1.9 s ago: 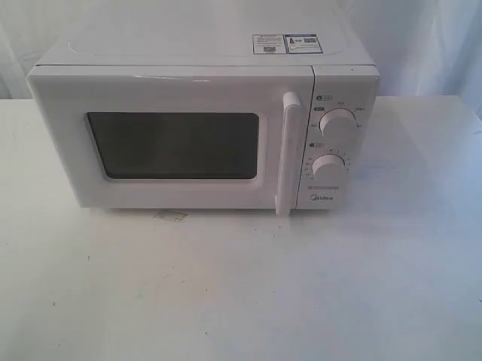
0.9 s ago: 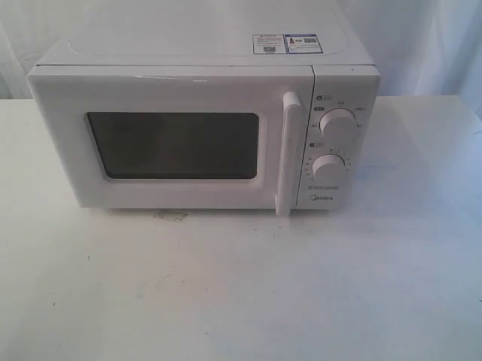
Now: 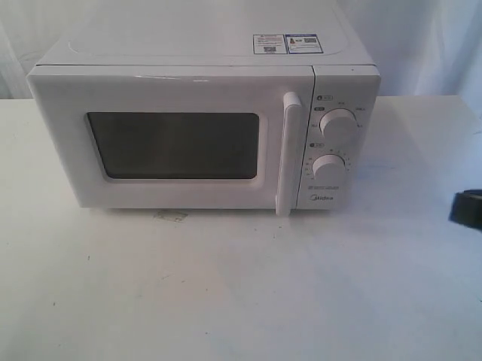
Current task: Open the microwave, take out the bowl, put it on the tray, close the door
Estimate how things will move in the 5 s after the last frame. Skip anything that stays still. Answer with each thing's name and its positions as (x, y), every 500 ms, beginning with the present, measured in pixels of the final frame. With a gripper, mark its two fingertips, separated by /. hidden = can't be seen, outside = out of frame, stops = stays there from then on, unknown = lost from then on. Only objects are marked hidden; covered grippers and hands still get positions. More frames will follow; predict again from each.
right gripper: (451, 211)/(455, 202) (304, 237)/(304, 231) (273, 180)/(294, 156) (265, 165)/(288, 139) (256, 158)/(279, 131) (247, 161)/(264, 136) (250, 182)/(262, 152) (262, 192)/(270, 157) (275, 169)/(292, 138) (279, 155)/(302, 131) (276, 152)/(300, 133)

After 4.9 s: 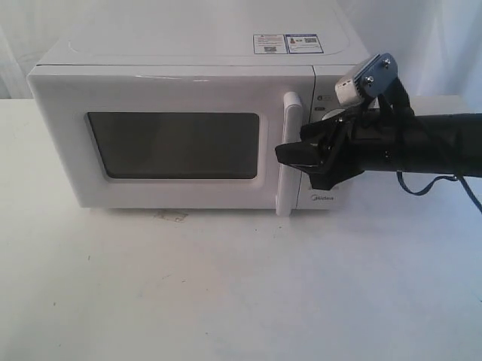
white microwave door: (175, 141) (174, 142) (174, 144) (173, 146) (170, 155) (167, 164) (164, 174) (163, 176) (163, 177) (139, 191) (99, 214)
right gripper: (276, 153)/(301, 133) (274, 148)/(297, 132) (271, 144)/(294, 130) (269, 140)/(290, 129) (268, 168)/(284, 153) (266, 196)/(277, 178) (265, 224)/(271, 202) (316, 159)/(317, 148) (312, 142)/(312, 135) (251, 185)/(252, 178) (175, 247)/(176, 240)

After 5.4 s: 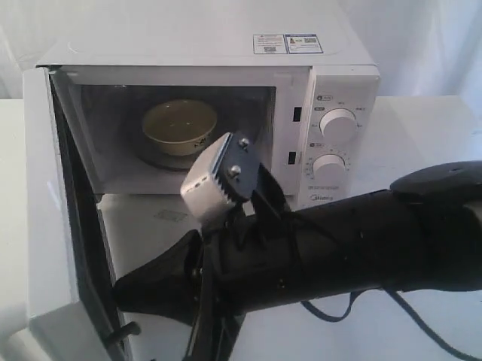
white microwave door: (68, 233) (35, 229) stops
cream bowl: (179, 127) (179, 127) (179, 127) (179, 127) (179, 127) (179, 127) (179, 127) (179, 125) (184, 120) (189, 118) (183, 133)
right gripper: (114, 296)/(116, 289) (50, 344)/(53, 337) (158, 198)/(151, 209) (205, 111)/(186, 142) (200, 105)/(180, 131) (195, 102)/(176, 125) (208, 107)/(191, 130) (204, 111)/(189, 136) (204, 112)/(192, 136) (202, 117)/(196, 134) (196, 128)/(192, 143)

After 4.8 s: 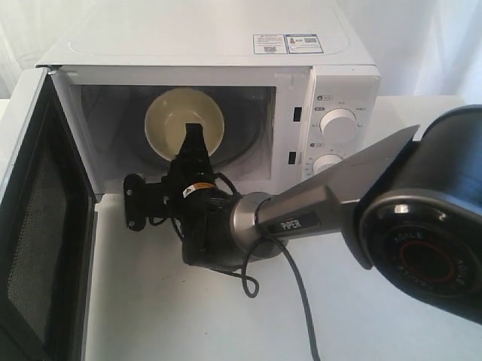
cream bowl: (185, 126) (180, 143) (239, 155) (326, 193) (350, 223) (356, 250) (333, 264) (304, 274) (278, 272) (298, 254) (403, 246)
right gripper: (194, 125)/(191, 140) (198, 132)/(193, 148) (287, 142)/(274, 163) (375, 184)/(359, 204) (396, 214)/(380, 233) (401, 240)/(385, 258) (386, 248)/(370, 269) (366, 252)/(349, 276) (350, 239)/(324, 267) (372, 207)/(338, 238) (453, 187)/(437, 220)

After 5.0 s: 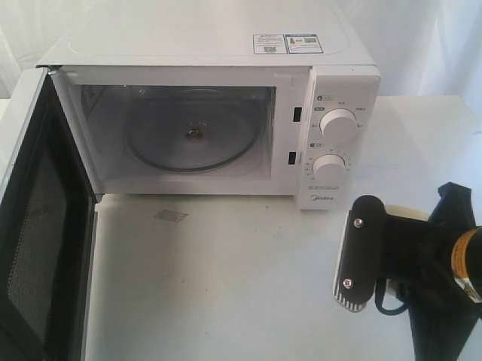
cream bowl: (403, 246) (396, 257) (389, 267) (384, 276) hidden (384, 276) hidden (384, 276) stops
right gripper: (453, 187)/(437, 220) (444, 201)/(429, 232) (435, 215)/(421, 244) (428, 226)/(414, 254) (428, 207)/(392, 252) (392, 244)/(346, 275) (317, 274)/(315, 284) (309, 285)/(312, 295) (323, 294)/(325, 304) (336, 303)/(338, 313) (338, 305)/(340, 315)

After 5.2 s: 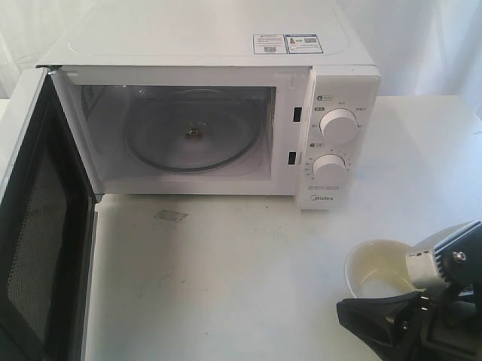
white microwave door: (36, 229) (36, 229) (36, 229) (36, 229) (36, 229) (41, 231) (63, 234) (96, 230) (135, 215) (161, 184) (175, 165)
right gripper: (338, 305)/(340, 315) (338, 305)/(340, 315) (337, 299)/(339, 310) (337, 296)/(339, 307) (335, 291)/(338, 301) (335, 286)/(337, 296) (336, 289)/(337, 299) (336, 291)/(337, 301) (336, 291)/(337, 302) (336, 294)/(338, 304) (337, 296)/(338, 306)
left gripper: outside outside outside outside outside outside (38, 204)/(38, 196) (55, 193)/(55, 185) (89, 180)/(90, 172) (125, 151)/(127, 143) (146, 129)/(148, 123)

